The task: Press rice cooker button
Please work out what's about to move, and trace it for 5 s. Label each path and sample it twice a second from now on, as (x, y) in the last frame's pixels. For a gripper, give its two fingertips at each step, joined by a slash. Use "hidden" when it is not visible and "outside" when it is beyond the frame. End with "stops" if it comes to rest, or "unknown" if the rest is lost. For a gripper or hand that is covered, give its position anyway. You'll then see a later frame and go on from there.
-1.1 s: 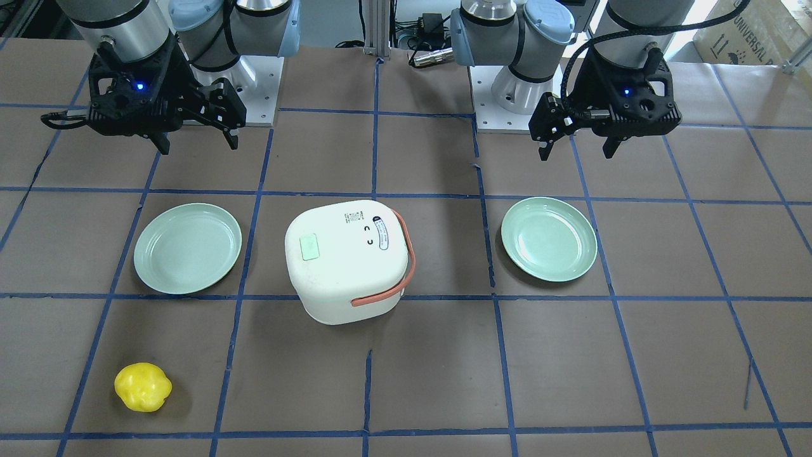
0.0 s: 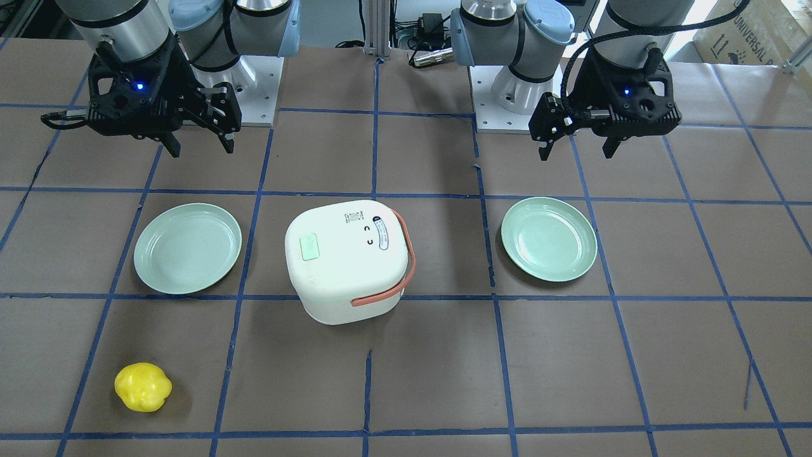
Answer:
robot's right gripper: (229, 149)/(177, 153) (227, 148)/(184, 150) (211, 151)/(206, 152) (242, 171)/(242, 171) (285, 218)/(285, 218) (299, 242)/(299, 242) (307, 245)/(307, 245) (310, 248)/(310, 248) (310, 251)/(310, 251) stops

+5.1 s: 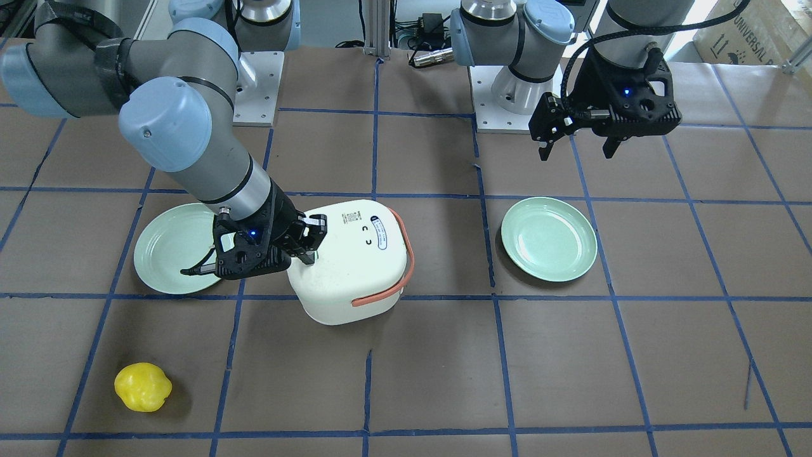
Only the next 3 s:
robot's right gripper: (311, 257)/(311, 258) (308, 243)/(308, 243) (300, 190)/(299, 190) (293, 140)/(259, 147) (257, 143)/(193, 148) (238, 148)/(176, 148) (229, 148)/(166, 145)

